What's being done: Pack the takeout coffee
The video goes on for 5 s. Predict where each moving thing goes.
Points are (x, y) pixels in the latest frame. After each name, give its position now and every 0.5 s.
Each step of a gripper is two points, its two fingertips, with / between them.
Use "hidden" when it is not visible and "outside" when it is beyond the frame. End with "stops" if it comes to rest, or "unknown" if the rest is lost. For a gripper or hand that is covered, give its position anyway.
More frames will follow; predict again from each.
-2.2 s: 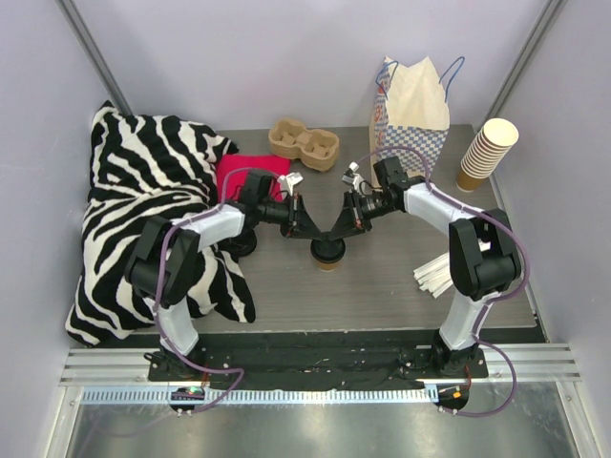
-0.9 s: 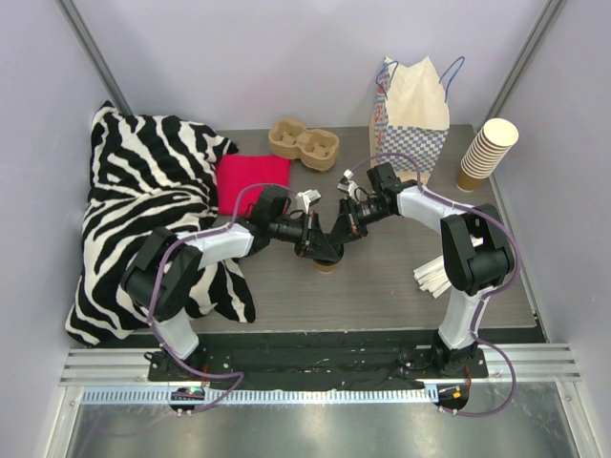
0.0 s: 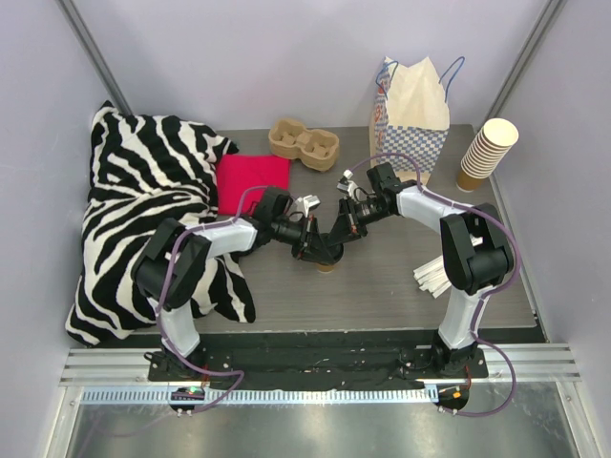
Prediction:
brown coffee cup with black lid: (327, 253) (327, 253) (327, 253) (327, 253) (326, 252) (324, 252) (319, 241) (312, 222) (306, 201) stops
robot's left gripper: (332, 262)/(332, 262) (334, 250)/(334, 250) (334, 259)/(334, 259) (331, 246)/(331, 246) (300, 231)/(311, 226) (267, 235)/(283, 226) (260, 230)/(275, 219) (257, 225)/(272, 213) (254, 223)/(269, 211) (247, 208)/(266, 200) (246, 192)/(266, 186)
robot's right gripper: (327, 245)/(327, 245) (326, 245)/(327, 245) (327, 245)/(327, 245) (326, 245)/(326, 245) (325, 225)/(334, 224) (328, 278)/(348, 264) (318, 270)/(340, 258) (306, 240)/(328, 230) (300, 215)/(321, 208) (324, 195)/(346, 184) (328, 154)/(338, 146)

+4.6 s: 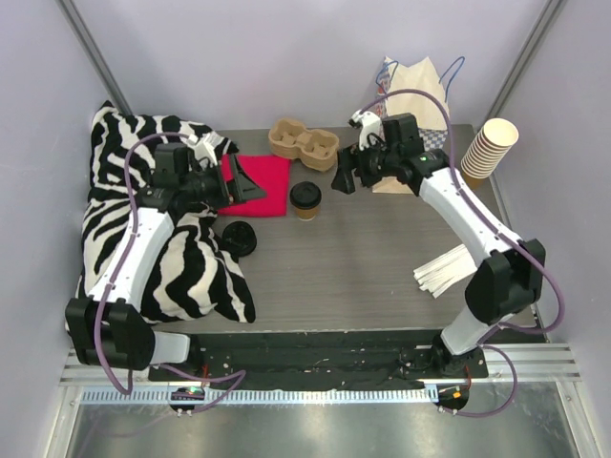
cardboard cup carrier: (304, 143) (304, 143) (304, 143) (304, 143) (304, 143) (303, 143) (302, 142) (301, 141) (298, 129) (297, 127) (306, 138)
cardboard cup carrier: (304, 145) (304, 145) (304, 145) (304, 145) (304, 145) (303, 145) (302, 144) (301, 143) (298, 131) (297, 129) (306, 140)
robot's left gripper: (246, 200)/(265, 193) (246, 193)/(266, 187) (248, 196)/(267, 189) (247, 196)/(265, 187) (247, 195)/(264, 185) (247, 195)/(263, 184) (245, 194)/(262, 183) (245, 195)/(261, 184) (246, 195)/(261, 183) (245, 192)/(260, 180) (231, 176)/(250, 180)
robot's right gripper: (332, 187)/(354, 175) (326, 153)/(335, 145) (320, 157)/(328, 149) (333, 137)/(348, 133) (334, 131)/(346, 131) (334, 137)/(345, 138) (334, 141)/(339, 142) (335, 141)/(335, 141) (333, 126)/(333, 126) (332, 123)/(332, 123) (351, 124)/(351, 124)

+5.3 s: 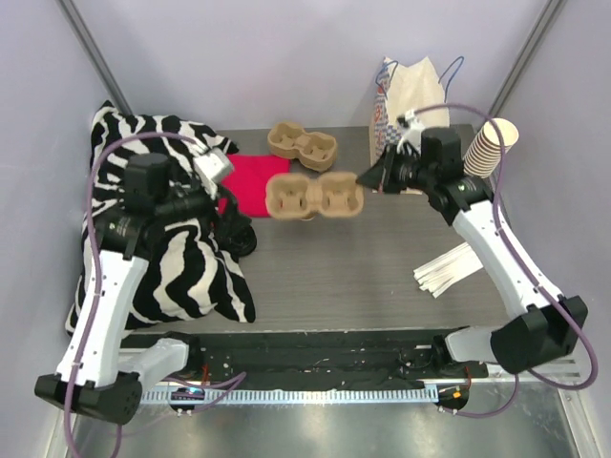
cardboard cup carrier: (314, 196) (327, 289) (326, 289) (326, 288) (326, 288) (326, 288) (326, 288) (322, 270) (312, 241) (310, 230) (310, 201)
cardboard cup carrier: (314, 197) (327, 290) (326, 290) (326, 289) (326, 289) (326, 289) (345, 324) (358, 347) stops
robot's left gripper: (232, 194)/(252, 219) (290, 263)/(294, 287) (310, 289)/(314, 304) (316, 295)/(319, 307) (315, 297)/(318, 308) (313, 300)/(316, 308) (315, 304)/(315, 304) (308, 280)/(308, 280) (292, 250)/(292, 250) (292, 242)/(292, 242) (288, 225)/(289, 245)
robot's right gripper: (360, 180)/(360, 180) (365, 267)/(365, 267) (363, 267)/(364, 267) (363, 267)/(363, 267) (363, 267)/(363, 267) (362, 267)/(363, 267) (356, 257)/(364, 259) (354, 243)/(376, 247) (361, 217)/(378, 219) (350, 228)/(363, 231) (349, 217)/(349, 217)

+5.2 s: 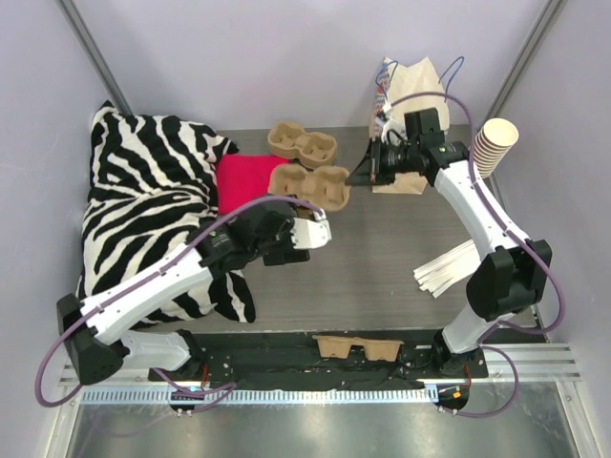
cardboard cup carrier: (309, 186) (306, 123) (298, 131) (297, 136) (301, 140) stops
cardboard cup carrier: (358, 347) (358, 347) (358, 347) (358, 347) (358, 347) (358, 347) (358, 347) (358, 347) (330, 310) (310, 284) (306, 281)
robot's left gripper: (276, 208)/(284, 243) (241, 194)/(265, 225) (240, 200)/(264, 229) (240, 200)/(264, 230) (239, 201)/(264, 230) (287, 256)/(297, 288) (320, 311)/(326, 339) (326, 336)/(328, 345) (309, 303)/(309, 303) (275, 285)/(275, 285) (275, 251)/(275, 283)
robot's right gripper: (349, 184)/(349, 184) (339, 127)/(339, 127) (325, 131)/(326, 131) (326, 135)/(326, 135) (316, 135)/(332, 138) (292, 137)/(312, 135) (321, 155)/(343, 140) (357, 160)/(383, 152) (359, 158)/(385, 151) (360, 158)/(386, 151) (376, 154)/(405, 147)

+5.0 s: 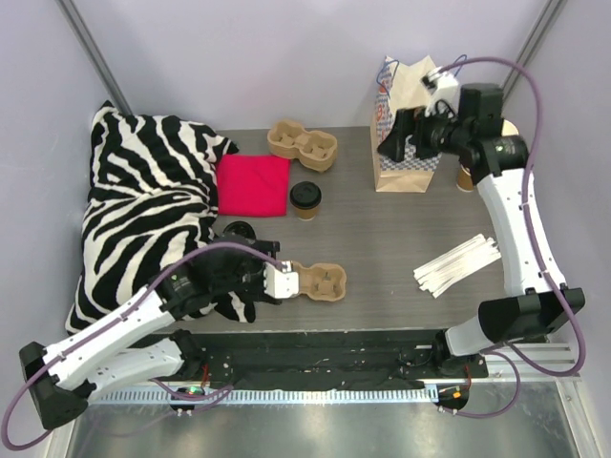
blue checkered paper bag: (411, 126) (411, 126) (411, 129) (405, 147) (392, 175) (388, 179) (384, 184) (381, 187) stops
robot's left gripper: (274, 249)/(275, 281) (256, 227)/(273, 253) (245, 228)/(265, 239) (238, 230)/(263, 235) (239, 256)/(261, 257) (247, 287)/(262, 282) (257, 284)/(270, 279) (264, 286)/(268, 284) (267, 283)/(267, 283) (268, 283)/(268, 283) (265, 277)/(265, 277)
robot's right gripper: (380, 148)/(410, 141) (407, 133)/(435, 109) (411, 146)/(427, 126) (410, 140)/(410, 139) (383, 186)/(383, 186) (378, 198)/(381, 192) (375, 182)/(387, 166) (431, 89)/(452, 80) (420, 105)/(443, 94) (411, 130)/(429, 111) (401, 141)/(415, 122)

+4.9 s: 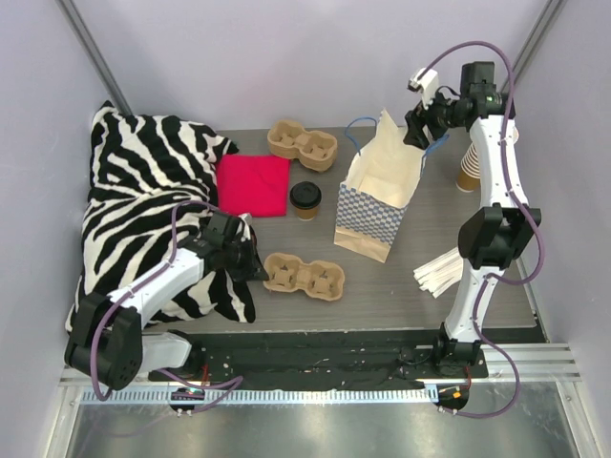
cardboard cup carrier: (304, 277) (301, 279) (301, 276) (292, 257) (272, 212) (319, 178) (347, 177) (357, 203) (367, 230) (362, 252) (357, 281)
blue checkered paper bag: (381, 187) (379, 188) (379, 189) (380, 191) (377, 194) (380, 211) (379, 225) (374, 236) (370, 247) (369, 264) (362, 270)
robot's left gripper: (267, 277)/(267, 277) (264, 280)/(264, 280) (263, 272)/(263, 272) (255, 244)/(255, 244) (232, 187)/(232, 187) (287, 152)/(287, 152) (308, 114)/(308, 114) (347, 157)/(347, 157) (367, 206)/(367, 206) (359, 223)/(359, 223) (357, 246)/(357, 246)
robot's right gripper: (404, 141)/(418, 122) (401, 142)/(417, 114) (387, 136)/(392, 123) (389, 130)/(389, 129) (375, 128)/(375, 128) (371, 149)/(371, 149) (365, 159)/(365, 159) (366, 159)/(366, 159) (364, 176)/(364, 176) (365, 195)/(365, 195) (361, 201)/(361, 201)

